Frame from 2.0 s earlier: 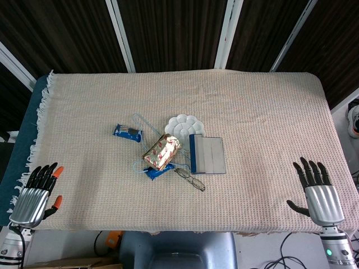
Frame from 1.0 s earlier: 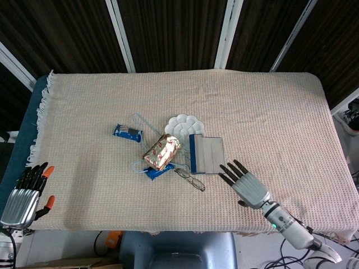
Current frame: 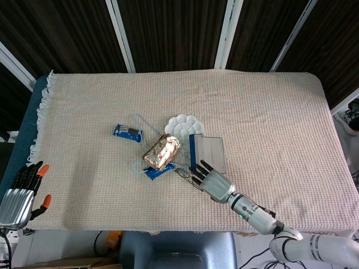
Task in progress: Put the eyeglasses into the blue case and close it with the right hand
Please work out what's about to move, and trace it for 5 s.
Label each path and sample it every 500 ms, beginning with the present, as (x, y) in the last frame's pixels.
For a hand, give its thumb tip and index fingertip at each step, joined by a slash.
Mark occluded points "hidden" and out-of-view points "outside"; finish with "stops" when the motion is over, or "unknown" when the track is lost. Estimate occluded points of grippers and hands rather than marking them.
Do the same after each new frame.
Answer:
thin-framed eyeglasses: (190, 179) (190, 179) (192, 180) (201, 186) (214, 193) (214, 193) (214, 193) (213, 193) (207, 194) (203, 194) (203, 194)
right robot hand: (208, 193)/(192, 178) (199, 187)/(188, 181) (199, 188)/(190, 182) (208, 194)/(199, 189) (223, 208)/(214, 201) (229, 202)/(219, 187) (238, 206)/(226, 192) (232, 209)/(224, 201) (226, 213)/(216, 205) (220, 208)/(208, 198) (213, 199)/(201, 189)

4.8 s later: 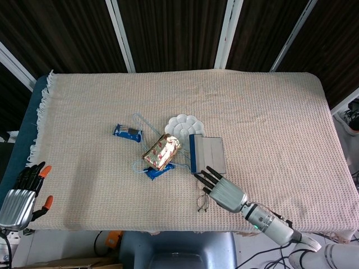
thin-framed eyeglasses: (203, 194) (203, 194) (203, 194) (203, 193) (206, 191) (219, 178) (225, 162) (222, 154) (214, 157) (209, 161) (203, 165)
blue glasses case: (207, 155) (207, 155) (207, 155) (207, 155) (207, 155) (207, 155) (207, 155) (207, 155) (207, 155) (207, 158) (204, 163)
left robot hand: (51, 196)/(50, 166) (51, 196)/(51, 166) (52, 196)/(51, 166) (51, 196)/(51, 166) (51, 196)/(50, 166) (52, 196)/(52, 166) (55, 195)/(55, 165) (56, 193)/(56, 163) stops
right robot hand: (214, 200)/(203, 189) (210, 198)/(197, 190) (207, 196)/(194, 191) (206, 195)/(195, 191) (208, 192)/(199, 190) (220, 181)/(211, 178) (225, 165)/(216, 162) (221, 158)/(212, 155) (213, 160)/(204, 157) (209, 165)/(200, 162) (203, 169)/(194, 166)

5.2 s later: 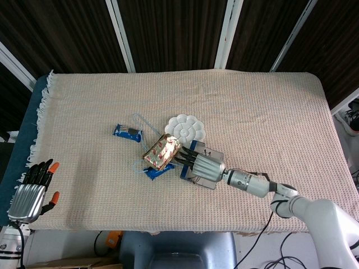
thin-framed eyeglasses: (200, 167) (209, 164) (198, 165) (198, 164) (197, 164) (197, 164) (195, 163) (191, 162) stops
right robot hand: (200, 171)/(191, 168) (208, 168)/(199, 165) (199, 168)/(190, 165) (199, 168)/(186, 162) (205, 167)/(189, 157) (199, 166)/(181, 156) (195, 164)/(177, 154) (191, 161)/(170, 150) (190, 161)/(169, 149) (192, 161)/(170, 148) (198, 164)/(174, 147)

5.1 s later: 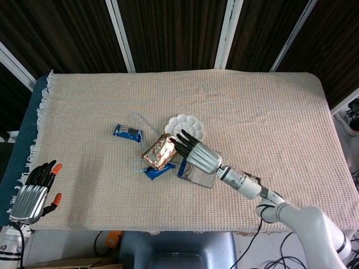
right robot hand: (199, 164)/(175, 147) (220, 179)/(207, 165) (222, 179)/(213, 165) (220, 175)/(211, 164) (218, 174)/(209, 164) (217, 173)/(208, 163) (216, 172)/(207, 163) (214, 171)/(206, 162) (213, 170)/(204, 161) stops

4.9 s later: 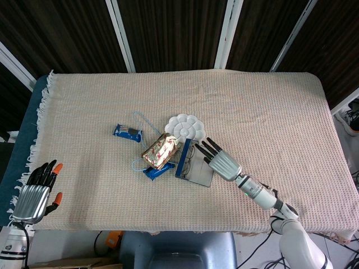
thin-framed eyeglasses: (188, 161) (186, 160) (183, 160) (181, 159) (181, 158) (181, 158) (183, 157) (190, 160) (208, 167) (222, 175) (225, 178)
blue glasses case: (196, 163) (194, 163) (191, 161) (188, 160) (186, 159) (185, 158) (186, 157) (193, 161) (210, 170) (222, 178) (224, 178)
right robot hand: (213, 170)/(204, 159) (210, 168)/(203, 157) (208, 168)/(201, 157) (204, 166)/(198, 156) (200, 165)/(194, 155) (197, 163)/(191, 155) (198, 164)/(193, 157) (206, 168)/(200, 164) (222, 178)/(216, 174) (232, 189)/(227, 183) (230, 189)/(227, 181)

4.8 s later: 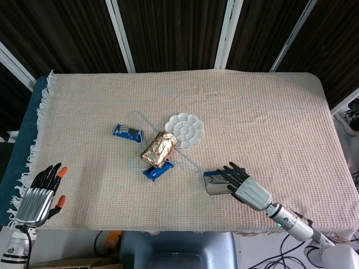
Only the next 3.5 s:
thin-framed eyeglasses: (225, 179) (224, 175) (224, 171) (225, 168) stops
blue glasses case: (225, 181) (224, 174) (224, 171) (225, 168) stops
left robot hand: (63, 196)/(67, 168) (63, 196)/(66, 167) (64, 196)/(67, 167) (64, 196)/(67, 167) (64, 196)/(67, 167) (65, 196)/(68, 167) (65, 196)/(69, 168) (69, 201)/(73, 172)
right robot hand: (232, 194)/(228, 187) (228, 181)/(225, 173) (229, 177)/(226, 166) (231, 173)/(227, 160) (233, 170)/(228, 154) (235, 167)/(230, 148) (243, 169)/(239, 142) (274, 192)/(276, 156)

